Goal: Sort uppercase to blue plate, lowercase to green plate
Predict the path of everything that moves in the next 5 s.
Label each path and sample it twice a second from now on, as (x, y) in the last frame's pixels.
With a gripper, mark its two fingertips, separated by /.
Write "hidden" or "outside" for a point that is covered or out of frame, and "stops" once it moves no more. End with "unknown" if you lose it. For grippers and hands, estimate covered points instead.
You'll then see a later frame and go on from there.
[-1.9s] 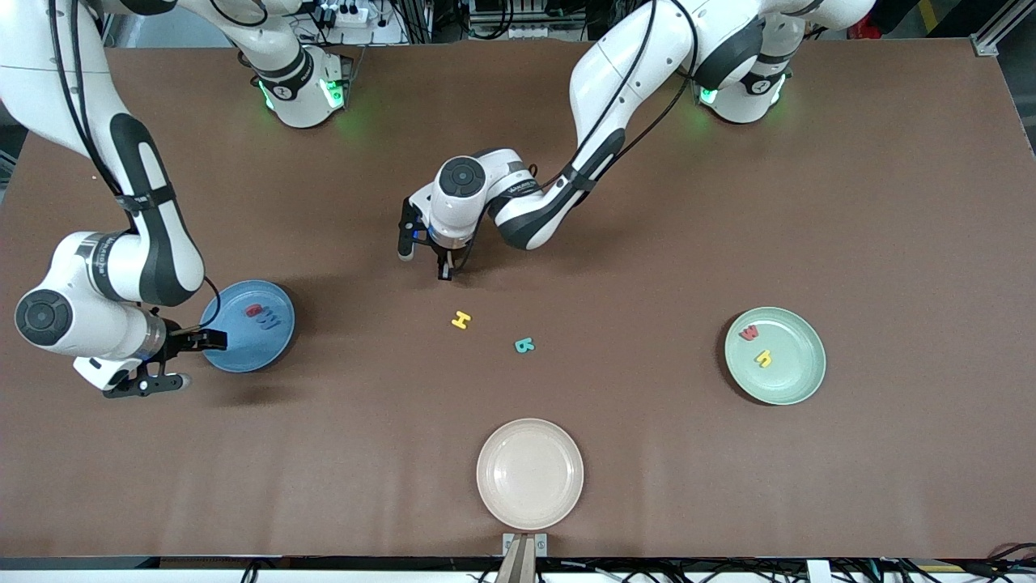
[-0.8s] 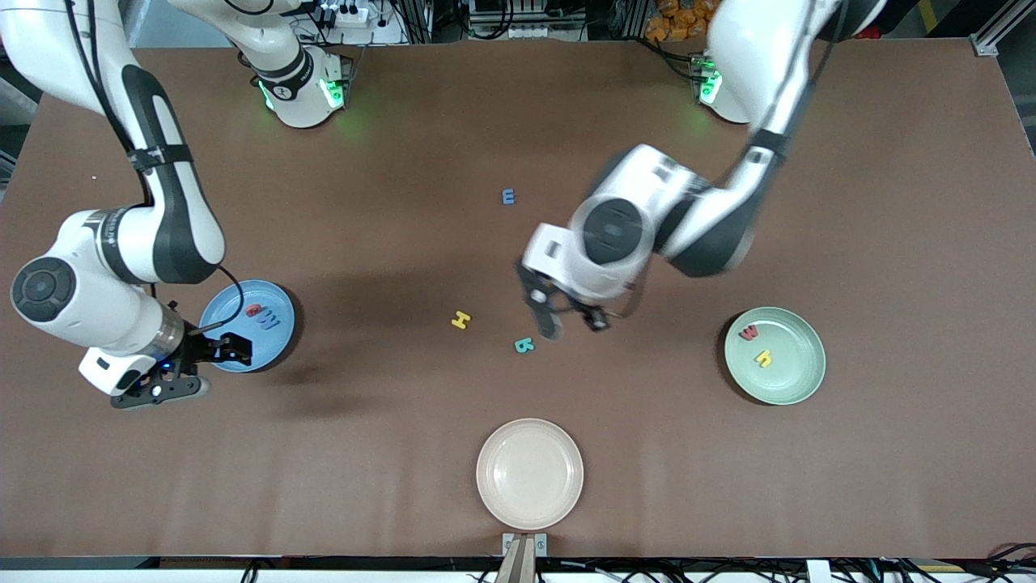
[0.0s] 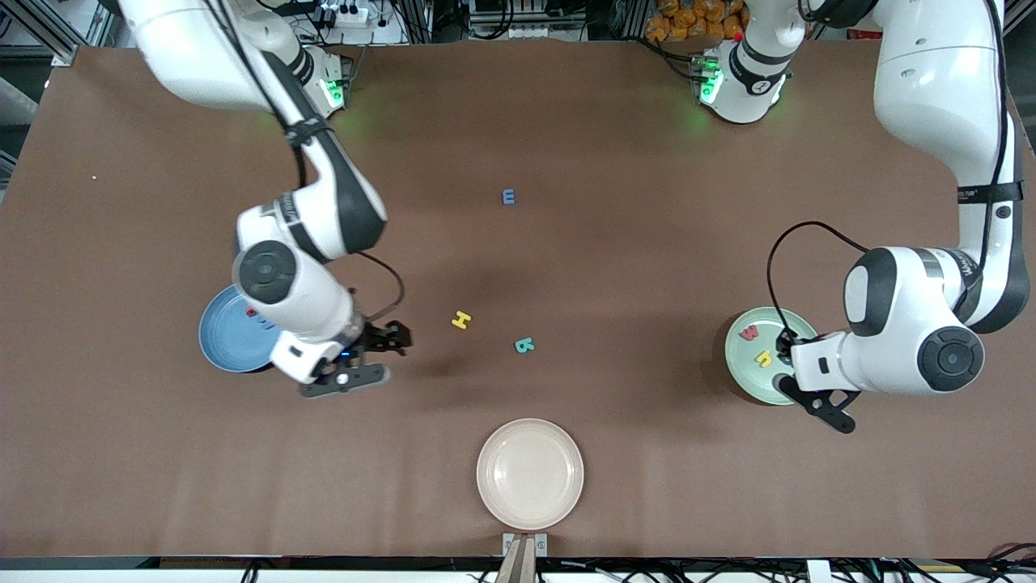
robot's left gripper: (783, 356)/(795, 364) (777, 361)/(794, 370) (775, 358)/(822, 379) (827, 343)/(886, 367) (870, 312)/(939, 336) (883, 301)/(953, 326) (879, 298)/(948, 323) (877, 297)/(945, 323) (871, 297)/(939, 322) (809, 286)/(868, 307) (698, 263)/(754, 275)
robot's right gripper: (354, 363)/(403, 352) (440, 367)/(486, 357) (500, 346)/(540, 333) (494, 350)/(534, 337) (502, 357)/(542, 343) (504, 356)/(544, 342) (508, 353)/(547, 339) (513, 356)/(536, 346) (517, 356)/(533, 350) (485, 363)/(502, 358) (381, 364)/(400, 362)

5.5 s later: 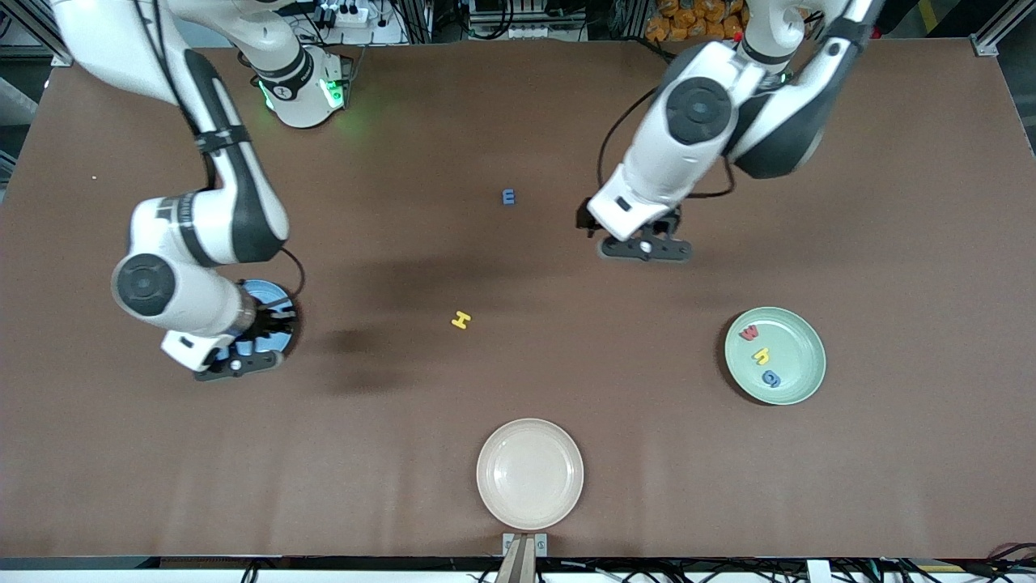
blue E-shaped letter: (508, 196) (508, 196) (508, 196) hidden hidden (508, 198) (512, 203) (516, 211) (529, 225) hidden (760, 322)
robot's left gripper: (591, 234)/(642, 236) (532, 199)/(578, 198) (502, 184)/(543, 181) (487, 195)/(526, 191) (490, 197)/(523, 195) (495, 194)/(526, 192) (498, 196)/(525, 195) (505, 197)/(516, 197) (527, 230)/(539, 229) (628, 277)/(642, 277) (766, 315)/(781, 317)
robot's right gripper: (269, 333)/(288, 329) (232, 320)/(250, 315) (223, 312)/(248, 304) (207, 316)/(250, 301) (197, 328)/(242, 313) (209, 336)/(254, 319) (224, 349)/(269, 331) (222, 350)/(268, 331) (220, 347)/(266, 328) (254, 348)/(301, 331) (335, 354)/(378, 332)

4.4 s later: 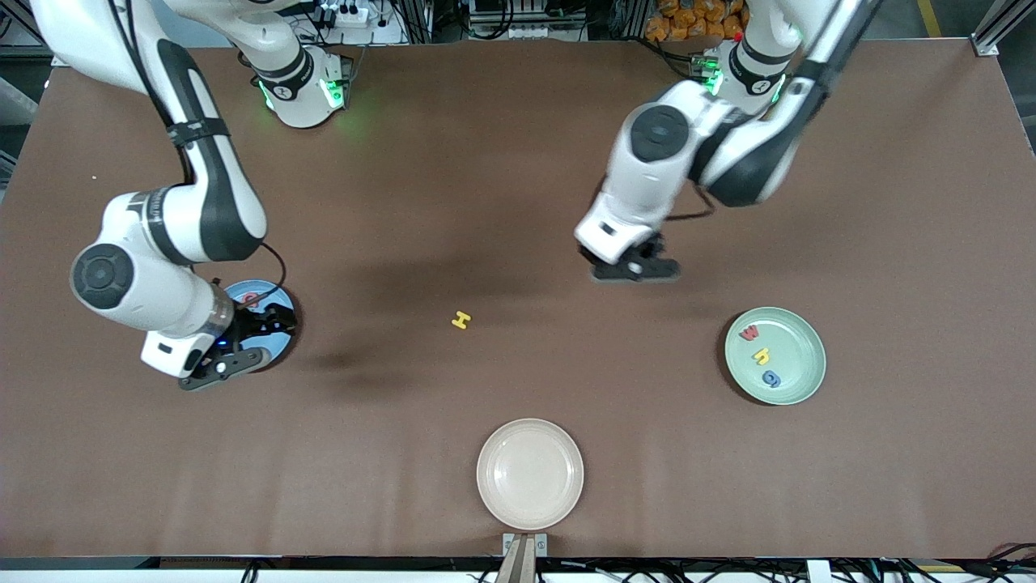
blue E-shaped letter: hidden (758, 319) (770, 341) (786, 355) (801, 355) stops
robot's left gripper: (605, 268)/(620, 268) (755, 313)/(771, 315) (770, 336)/(784, 338) (788, 351)/(826, 357) (835, 323)/(897, 329) (871, 249)/(944, 254) (879, 212)/(950, 216) (874, 210)/(943, 210) stops
robot's right gripper: (244, 350)/(291, 331) (320, 353)/(364, 332) (393, 358)/(429, 328) (414, 358)/(442, 324) (441, 353)/(466, 318) (449, 349)/(472, 314) (450, 344)/(472, 309) (450, 342)/(472, 307) (459, 335)/(468, 320) (459, 335)/(466, 322) (398, 356)/(408, 344)

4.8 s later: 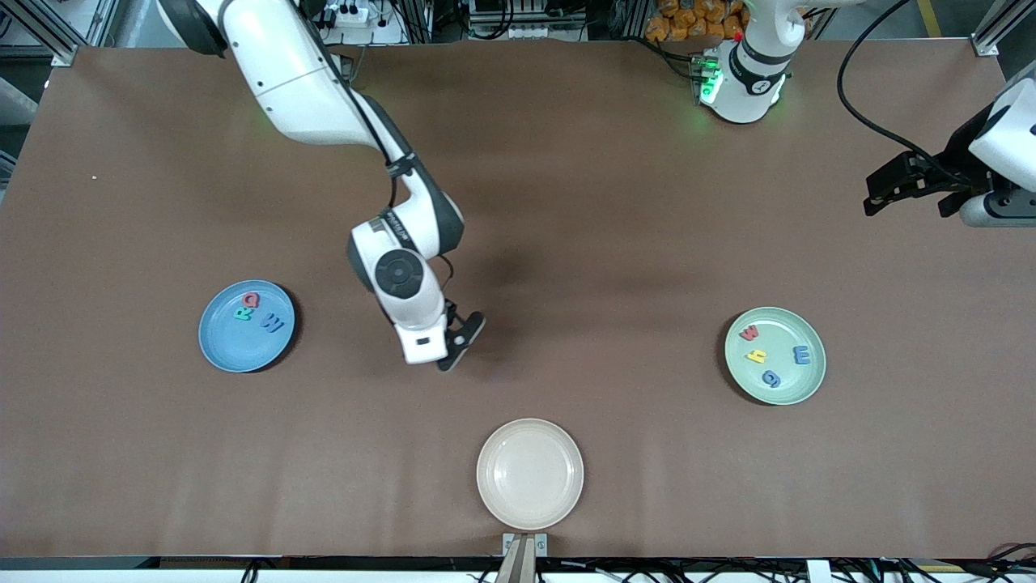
robot's right gripper: (434, 349)/(442, 337) (334, 352)/(347, 341) (227, 350)/(241, 339) (214, 329)/(227, 319) (208, 343)/(241, 320) (182, 358)/(224, 331) (159, 353)/(203, 329) (177, 340)/(223, 320) (201, 294)/(250, 279) (132, 275)/(189, 259) (47, 242)/(113, 230)

